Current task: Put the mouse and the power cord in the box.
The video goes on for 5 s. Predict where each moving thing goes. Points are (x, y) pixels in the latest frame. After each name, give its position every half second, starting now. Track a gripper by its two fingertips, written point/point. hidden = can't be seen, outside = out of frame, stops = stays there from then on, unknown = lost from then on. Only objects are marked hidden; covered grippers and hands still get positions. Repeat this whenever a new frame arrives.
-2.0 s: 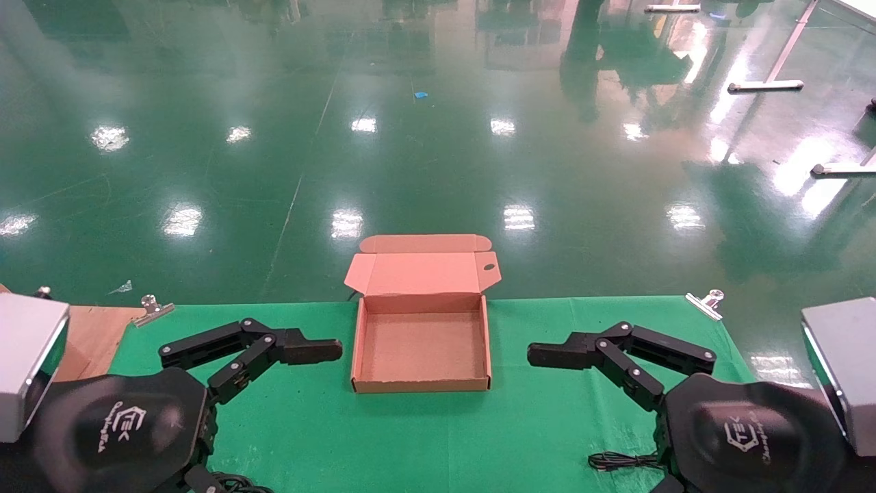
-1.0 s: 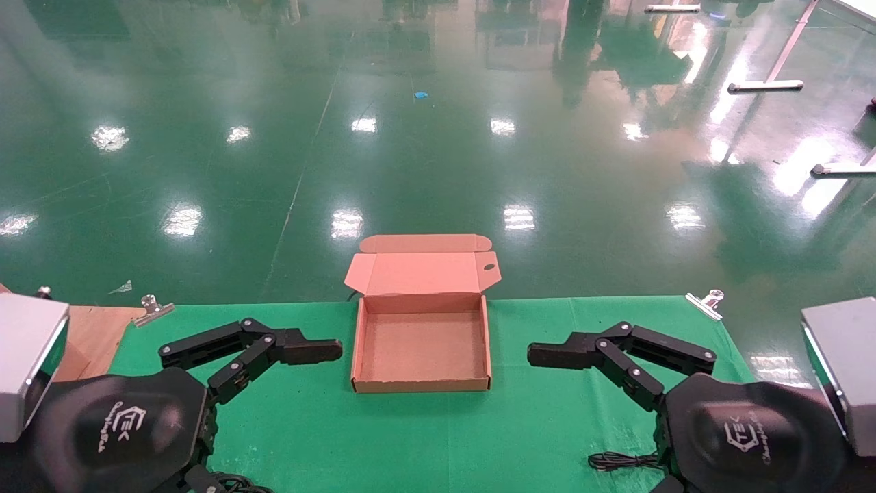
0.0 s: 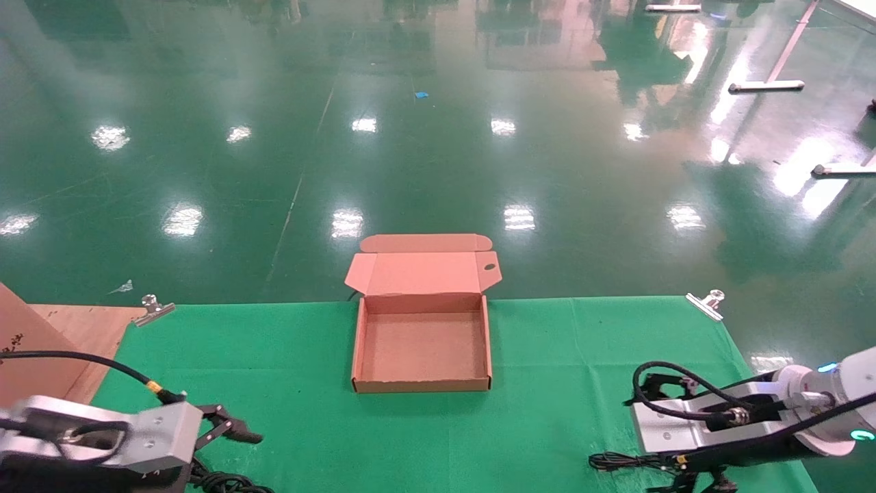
black wired mouse: (725, 449) (725, 449) (725, 449) (725, 449) (725, 449) (725, 449) (716, 446) (639, 388) (523, 294) (476, 252) (472, 282)
bundled black power cord: (219, 488) (219, 488) (219, 488) (219, 488) (221, 487) (224, 485) (228, 478) (260, 404) (310, 286) (345, 234) (346, 235)
robot's left gripper: outside/(256, 449) outside/(216, 442) outside/(216, 449) outside/(219, 458) outside/(220, 463) outside/(220, 476) (216, 492)/(219, 478) (241, 420)/(243, 407) (294, 299)/(295, 287) (331, 248)/(331, 237) (337, 246)/(337, 234)
robot's right gripper: outside/(620, 432) (646, 484)/(628, 425) outside/(622, 438) outside/(619, 443) (629, 490)/(615, 441) (623, 483)/(616, 457) (618, 466)/(616, 457) (582, 389)/(580, 382) (520, 293)/(519, 286) (462, 227)/(460, 221) (436, 242)/(435, 235)

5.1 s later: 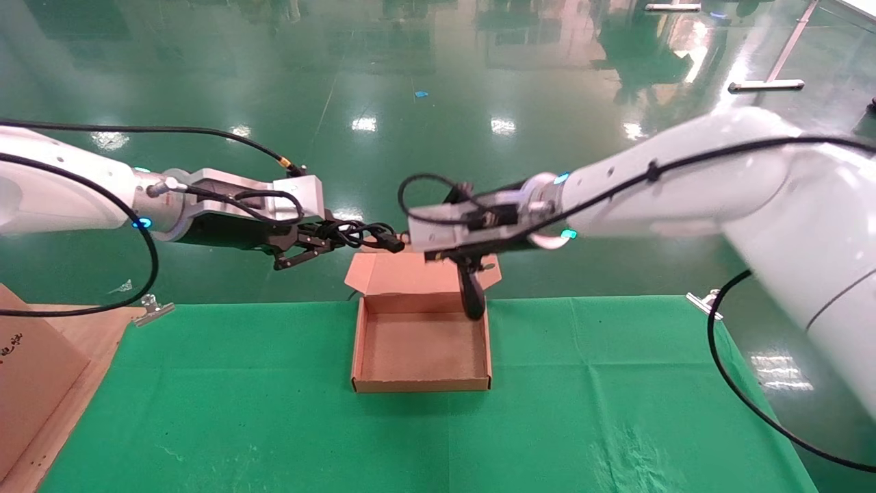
black wired mouse: (471, 288) (455, 284) (439, 281) (449, 274) (475, 275) (470, 293) (451, 289) (413, 306) (423, 313) (433, 321) (437, 325)
bundled black power cord: (346, 236) (364, 260) (382, 284) (404, 315) (423, 332) (427, 340) (424, 361) stops
robot's left gripper: (335, 245)/(335, 233) (330, 256)/(330, 244) (355, 282)/(355, 271) (403, 343)/(403, 332) (416, 349)/(416, 339) (417, 340)/(417, 328) (408, 320)/(405, 298) (330, 277)/(316, 242) (311, 277)/(294, 234) (319, 278)/(301, 234) (347, 280)/(323, 237)
robot's right gripper: (431, 251)/(430, 244) (411, 276)/(410, 270) (427, 260)/(426, 254) (468, 232)/(468, 228) (486, 248)/(485, 245) (477, 258)/(477, 254) (451, 254)/(450, 251) (419, 291)/(419, 287) (418, 307)/(416, 301) (420, 314)/(416, 293) (402, 367)/(403, 320)

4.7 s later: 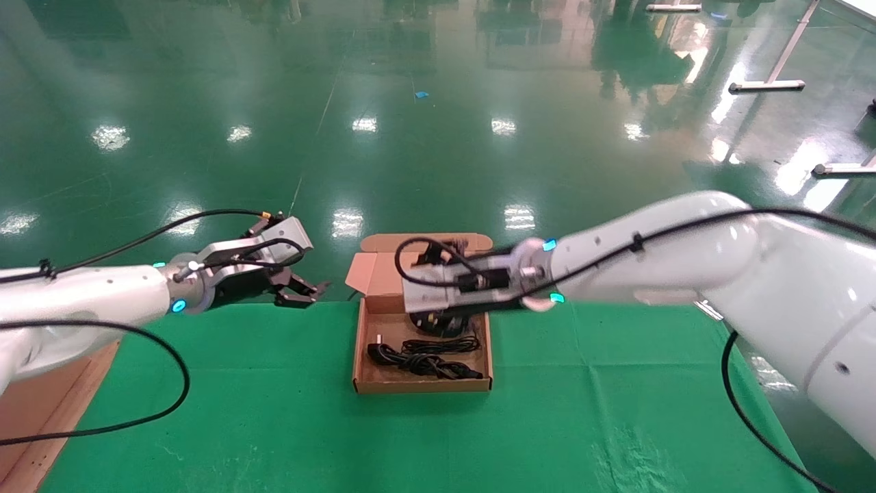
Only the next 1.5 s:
robot's left gripper: (328, 279)/(308, 236) (356, 280)/(330, 237) (366, 287)/(337, 238) (356, 344)/(336, 271)
robot's right gripper: (416, 331)/(412, 300) (396, 384)/(402, 329) (403, 406)/(420, 336) (456, 435)/(472, 347)

